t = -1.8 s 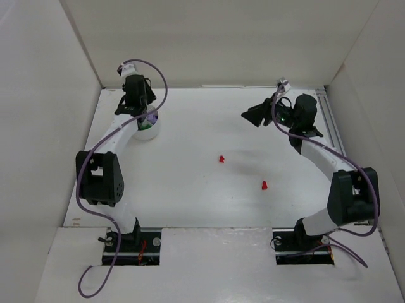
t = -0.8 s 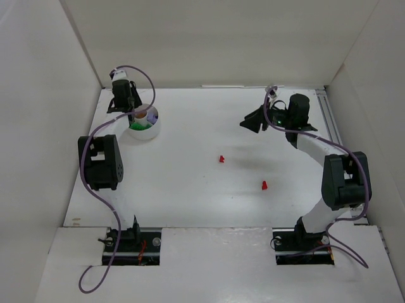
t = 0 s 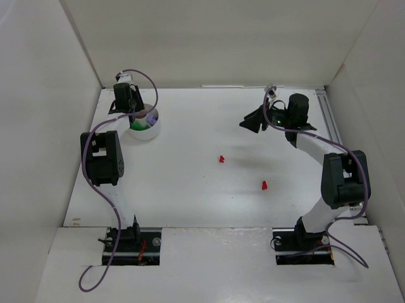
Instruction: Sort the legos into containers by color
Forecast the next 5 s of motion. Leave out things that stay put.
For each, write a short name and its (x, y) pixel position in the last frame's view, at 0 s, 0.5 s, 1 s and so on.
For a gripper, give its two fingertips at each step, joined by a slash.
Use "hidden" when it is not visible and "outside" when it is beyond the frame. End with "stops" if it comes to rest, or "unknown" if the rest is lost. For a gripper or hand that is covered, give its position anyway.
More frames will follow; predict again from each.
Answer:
robot's left gripper: (135, 103)/(141, 102) (134, 103)/(144, 101) (134, 99)/(143, 97) (133, 91)/(155, 88) (197, 131)/(218, 136) (214, 155)/(227, 159) (219, 156)/(227, 158) (220, 156)/(223, 157) (167, 98)/(170, 97) (143, 98)/(146, 97) (141, 101)/(143, 100)
robot's right gripper: (240, 123)/(244, 118) (239, 124)/(244, 118) (239, 124)/(243, 119) (243, 129)/(252, 125) (275, 138)/(296, 140) (285, 144)/(308, 147) (286, 145)/(309, 148) (287, 145)/(310, 148) (286, 141)/(308, 143) (279, 135)/(301, 136) (279, 133)/(301, 134)

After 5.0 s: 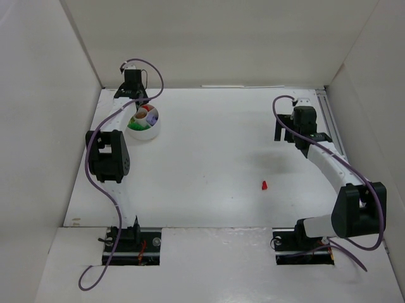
robot's left gripper: (141, 101)/(143, 100) (138, 103)/(144, 101) (136, 102)/(145, 100) (139, 102)/(145, 101) (138, 103)/(141, 102) (133, 103)/(136, 102) (137, 104)/(140, 103) (135, 106)/(143, 104) (135, 96)/(150, 92) (213, 123)/(228, 129) (248, 162)/(261, 174)
robot's right gripper: (279, 133)/(301, 134) (278, 134)/(300, 134) (279, 132)/(301, 133) (281, 131)/(303, 132) (282, 131)/(304, 132) (281, 131)/(303, 132) (281, 132)/(303, 133) (281, 132)/(303, 133) (282, 135)/(304, 136) (301, 141)/(322, 150) (312, 143)/(332, 155)

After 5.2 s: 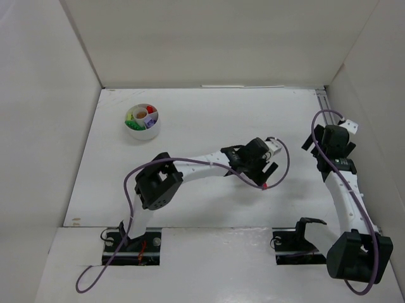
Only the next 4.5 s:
red sloped lego: (265, 186) hidden hidden hidden hidden hidden hidden hidden (151, 109) (150, 109)
robot's left gripper: (252, 169)/(265, 181) (257, 176)/(269, 185) (261, 179)/(267, 183) (260, 175)/(263, 177) (196, 112)/(199, 113) (150, 104)/(153, 103) (144, 102)/(148, 102) (143, 104)/(148, 103) (143, 104)/(150, 103) (133, 97)/(154, 93)
robot's right gripper: (311, 143)/(332, 155) (309, 148)/(330, 159) (308, 148)/(329, 159) (307, 148)/(328, 159) (303, 147)/(324, 156) (298, 153)/(319, 160) (297, 153)/(318, 160) (297, 153)/(318, 160) (297, 153)/(318, 159) (298, 147)/(319, 154)

